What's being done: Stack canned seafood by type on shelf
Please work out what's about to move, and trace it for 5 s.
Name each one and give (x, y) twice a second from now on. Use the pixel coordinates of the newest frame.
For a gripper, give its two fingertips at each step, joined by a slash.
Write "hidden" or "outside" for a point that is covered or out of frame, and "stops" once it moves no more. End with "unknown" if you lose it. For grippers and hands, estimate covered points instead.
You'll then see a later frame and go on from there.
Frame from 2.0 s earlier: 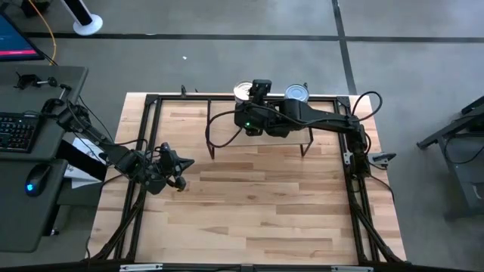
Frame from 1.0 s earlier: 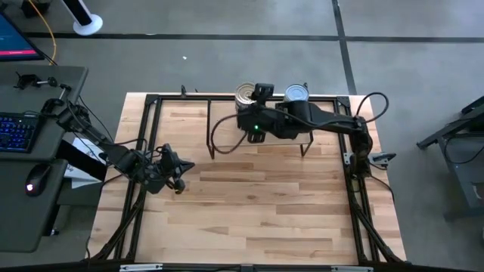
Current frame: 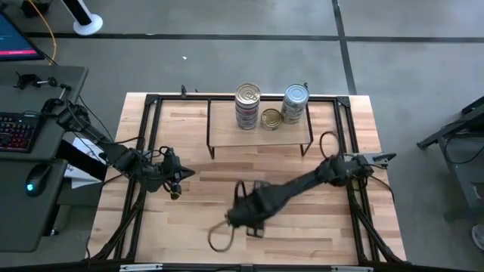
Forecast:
wooden shelf with black legs: (259, 124) (259, 124) (259, 124) (259, 124) (254, 123) (242, 121) (238, 121) stops
stack of silver-lidded cans: (247, 107) (247, 107) (247, 107) (247, 107) (242, 105) (227, 102) (224, 101) stops
stack of blue-lidded cans: (294, 104) (294, 104) (294, 104) (294, 104) (289, 105) (276, 104) (274, 104) stops
small gold-lidded can: (271, 119) (271, 119) (271, 119) (271, 119) (266, 119) (253, 118) (250, 117) stops
small gold-lidded can: hidden hidden hidden hidden hidden (296, 107) (296, 107) (296, 107) (296, 107) (298, 111) (310, 123)
robot's left gripper: (195, 173)/(195, 173) (208, 190)/(208, 190) (236, 188)/(236, 188) (248, 167)/(248, 167) (218, 137)/(218, 137) (197, 124)/(197, 124) (191, 119)/(191, 119) (198, 113)/(198, 113) (212, 106)/(212, 106) (212, 101)/(212, 101) (214, 102)/(214, 102)
robot's right gripper: (254, 218)/(256, 201) (302, 212)/(303, 211) (330, 155)/(330, 155) (318, 138)/(318, 138) (306, 137)/(306, 137) (290, 137)/(290, 137) (304, 128)/(304, 128) (296, 107)/(296, 107) (296, 104)/(296, 104) (304, 112)/(304, 112) (317, 124)/(317, 124)

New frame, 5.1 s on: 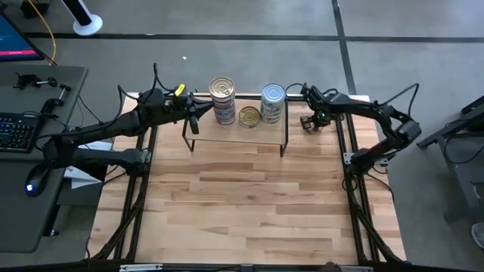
wooden shelf with black legs: (237, 121) (237, 121) (235, 125) (233, 129) (231, 133) (229, 136) stops
stack of silver-lidded cans: (223, 100) (223, 100) (221, 104) (219, 107) (217, 109) (214, 111) stops
stack of blue-lidded cans: (272, 104) (272, 104) (271, 110) (269, 117) (266, 122) (263, 127) stops
small gold-lidded can: (249, 117) (249, 117) (247, 122) (245, 127) (242, 130) (239, 134) stops
small gold-lidded can: (312, 126) (311, 141) (302, 158) (294, 175) (290, 191) (290, 205) (273, 218) (261, 223) stops
robot's left gripper: (215, 103)/(215, 103) (221, 124)/(221, 124) (233, 145)/(233, 145) (233, 171)/(233, 171) (222, 191)/(222, 191) (225, 188)/(225, 188) (245, 225)/(245, 225) (249, 218)/(249, 218) (252, 226)/(252, 226) (254, 225)/(254, 225) (250, 222)/(250, 222)
robot's right gripper: (318, 127)/(318, 127) (316, 141)/(316, 141) (308, 154)/(308, 154) (302, 171)/(302, 171) (292, 192)/(292, 192) (302, 200)/(302, 200) (277, 221)/(277, 221) (265, 222)/(265, 222) (282, 226)/(282, 226) (281, 226)/(281, 226) (273, 224)/(273, 224)

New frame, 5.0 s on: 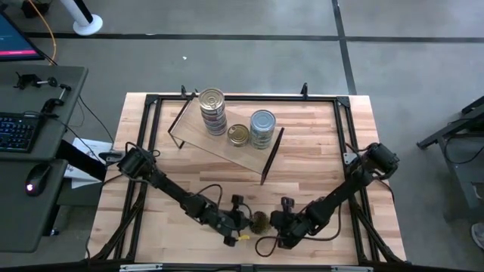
small gold-lidded can: (259, 223) (257, 215) hidden hidden hidden hidden (225, 178) (227, 156) (232, 138) (235, 135) (236, 133)
robot's left gripper: (250, 222)/(250, 222) (245, 221)/(245, 221) (218, 206)/(218, 206) (209, 212)/(209, 212) (210, 211)/(210, 211) (210, 210)/(210, 210) (209, 196)/(209, 196) (199, 168)/(199, 168) stops
robot's right gripper: (273, 224)/(273, 224) (266, 228)/(266, 228) (267, 217)/(267, 217) (268, 209)/(259, 200) (265, 201)/(253, 192) (265, 203)/(254, 195) (246, 200)/(243, 194) (233, 150)/(232, 144) (238, 139)/(237, 134) (241, 144)/(241, 134) (241, 148)/(242, 137)

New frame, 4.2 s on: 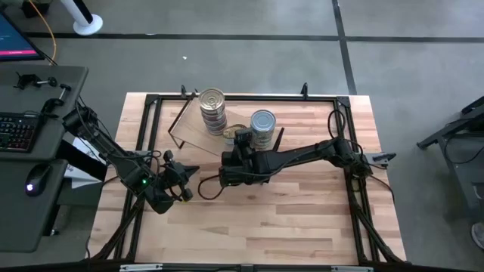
stack of blue-lidded cans: (262, 129) (262, 129) (262, 128) (262, 128) (262, 128) (262, 128) (262, 128) (263, 126) (266, 121) stops
small gold-lidded can: (234, 136) (235, 134) (236, 132) (237, 131) (238, 131) (238, 131) (238, 131) (239, 130) (242, 126) stops
robot's left gripper: (199, 167)/(199, 167) (199, 167)/(199, 167) (199, 167)/(199, 167) (200, 169)/(200, 169) (196, 166)/(196, 166) (196, 165)/(196, 165) (196, 164)/(196, 164) (196, 162)/(196, 162) (197, 157)/(197, 157) stops
robot's right gripper: (238, 139)/(238, 132) (244, 148)/(244, 138) (240, 143)/(242, 132) (238, 150)/(239, 138) (242, 197)/(242, 194) (253, 198)/(253, 198) (250, 181)/(250, 181) (266, 171)/(266, 171) (277, 157)/(277, 157) (270, 180)/(270, 180) (266, 167)/(266, 167)

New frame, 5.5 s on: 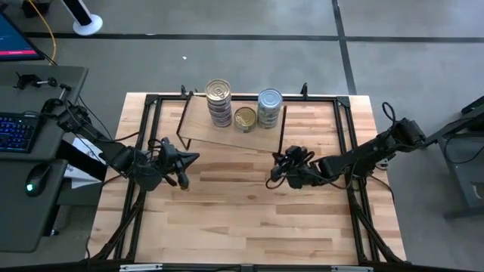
stack of blue-lidded cans: (268, 109) (270, 99) stops
robot's left gripper: (199, 155)/(199, 155) (205, 163)/(205, 163) (214, 163)/(214, 163) (204, 144)/(204, 144) (196, 152)/(196, 152) stops
robot's right gripper: (272, 154)/(272, 154) (279, 141)/(279, 141) (281, 144)/(281, 144) (289, 156)/(289, 156) (291, 157)/(291, 157) (288, 161)/(288, 161) (295, 146)/(295, 146) (296, 143)/(296, 143) (297, 157)/(297, 157) (301, 149)/(301, 149) (305, 143)/(305, 143)

